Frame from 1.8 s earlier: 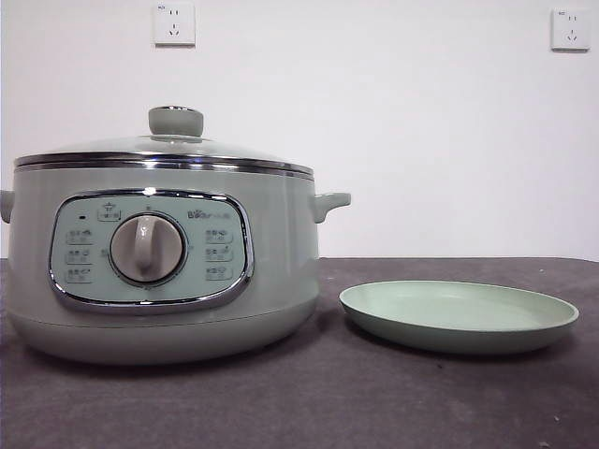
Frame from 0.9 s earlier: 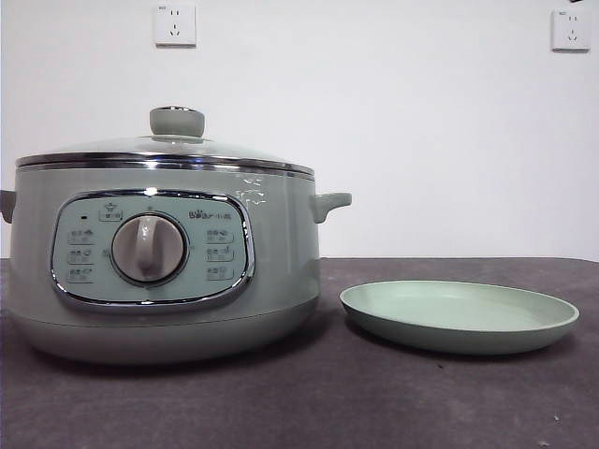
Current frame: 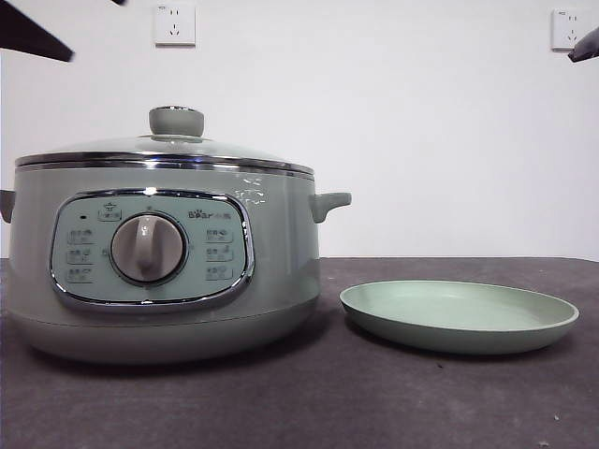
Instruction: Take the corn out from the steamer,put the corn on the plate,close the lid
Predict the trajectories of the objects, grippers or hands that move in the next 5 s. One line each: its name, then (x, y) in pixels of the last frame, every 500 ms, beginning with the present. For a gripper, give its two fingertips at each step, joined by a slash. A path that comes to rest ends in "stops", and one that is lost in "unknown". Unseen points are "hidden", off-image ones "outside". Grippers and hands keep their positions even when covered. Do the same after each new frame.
glass lid with knob: (166, 147) (166, 147) (166, 147) (165, 145) (109, 26) hidden hidden hidden hidden hidden (47, 2)
yellow corn cob: hidden hidden hidden hidden hidden hidden hidden hidden hidden (310, 102) (395, 115)
left gripper: (71, 57)/(123, 3) (140, 91)/(199, 58) (153, 126)/(205, 109) (158, 129)/(204, 118) outside outside outside outside outside outside outside
right gripper: (535, 0)/(570, 58) (533, 0)/(570, 58) (525, 2)/(577, 62) (513, 0)/(566, 55) (367, 34)/(428, 89) (237, 96)/(305, 132) (172, 178)/(244, 200) (169, 244)/(226, 253) (177, 256)/(215, 256) (244, 170)/(280, 160) (370, 135)/(408, 114)

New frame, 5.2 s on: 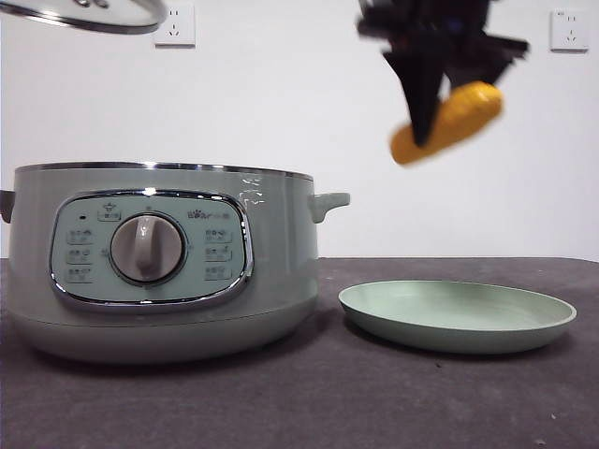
glass lid with knob: (47, 2) (51, 1) (53, 2) (65, 7) (94, 39) (133, 87) (159, 129) (168, 147) stops
yellow corn cob: (446, 123) (452, 241) (450, 296) (448, 303) stops
left gripper: outside outside outside outside outside (148, 71)/(193, 65) (159, 103)/(203, 96) (166, 127)/(210, 118) (154, 136)/(209, 124) outside outside
right gripper: (421, 146)/(459, 122) (426, 261)/(465, 246) (423, 312)/(462, 300) (427, 322)/(483, 305) (420, 284)/(483, 280) (424, 192)/(486, 195) (446, 150)/(509, 155) (459, 146)/(521, 152) (459, 144)/(522, 150) (508, 42)/(547, 50) (530, 5)/(561, 62)

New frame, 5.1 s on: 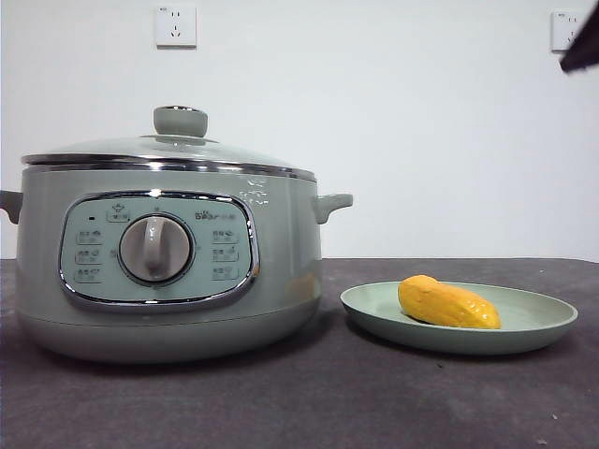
right gripper: (533, 0)/(563, 68) (597, 19)/(585, 92) (597, 19)/(585, 93) (597, 19)/(585, 93) (597, 19)/(585, 93) (597, 19)/(585, 93) (597, 22)/(586, 95) (597, 22)/(586, 95) outside outside outside

